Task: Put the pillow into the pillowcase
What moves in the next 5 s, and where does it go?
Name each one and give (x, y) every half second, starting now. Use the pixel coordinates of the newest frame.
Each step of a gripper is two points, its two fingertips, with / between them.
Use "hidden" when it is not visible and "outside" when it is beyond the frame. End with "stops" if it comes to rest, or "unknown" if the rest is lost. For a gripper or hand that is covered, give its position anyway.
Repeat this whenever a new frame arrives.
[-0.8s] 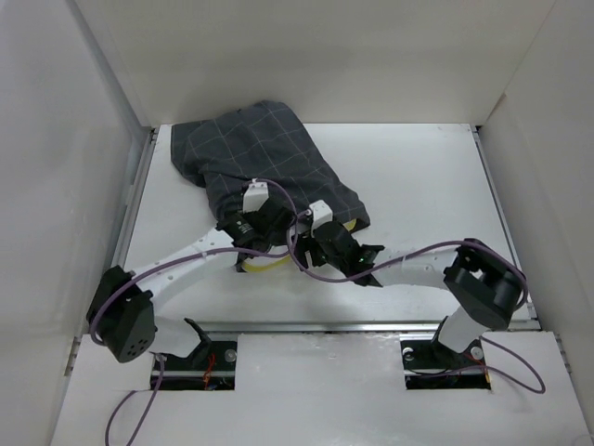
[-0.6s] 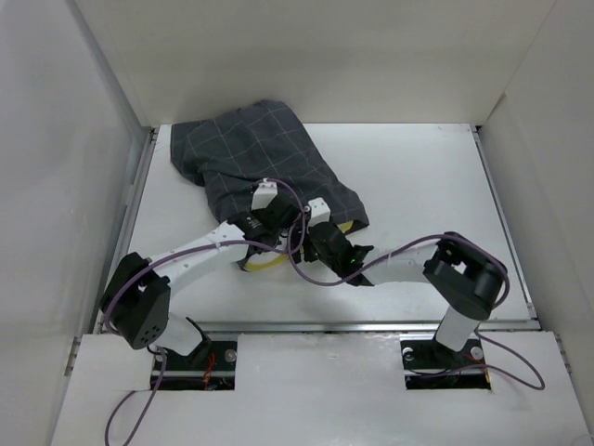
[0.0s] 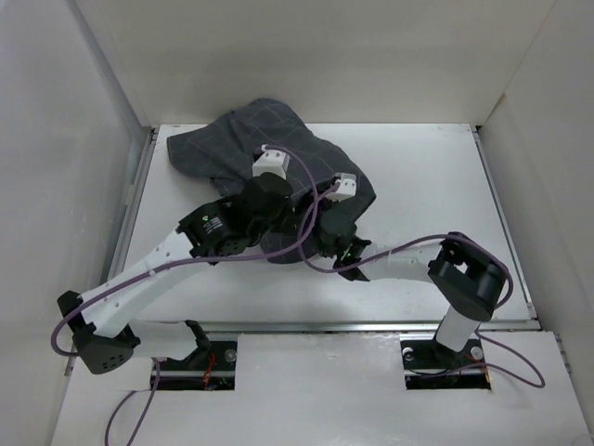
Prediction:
dark checked pillowcase: (274, 172) (238, 179) (217, 195) (217, 197) (217, 197) (217, 197) (252, 193) (303, 204) (312, 205) (312, 206) (324, 196)
robot's left gripper: (291, 212)/(292, 212) (303, 235)/(307, 236) (282, 214)/(320, 218) (226, 189)/(261, 177) (223, 186)/(258, 174) (224, 188)/(258, 176) (212, 181)/(244, 166) (204, 179)/(234, 162) (197, 187)/(225, 170) (211, 183)/(238, 169) (229, 187)/(254, 176)
robot's right gripper: (298, 184)/(299, 184) (287, 182)/(289, 183) (323, 203)/(345, 211) (285, 233)/(305, 231) (299, 250)/(318, 243) (273, 247)/(288, 236) (355, 201)/(355, 201) (413, 222)/(413, 222) (419, 149)/(446, 161) (403, 189)/(405, 190) (422, 143)/(422, 143)

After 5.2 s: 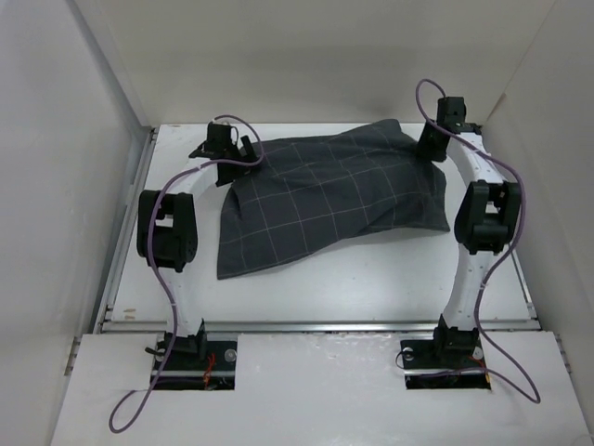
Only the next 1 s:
robot's left gripper: (233, 180)/(258, 169) (218, 168)/(245, 157) (179, 173)/(208, 153)
robot's right gripper: (420, 155)/(430, 158) (434, 125)/(464, 136) (400, 181)/(431, 188)

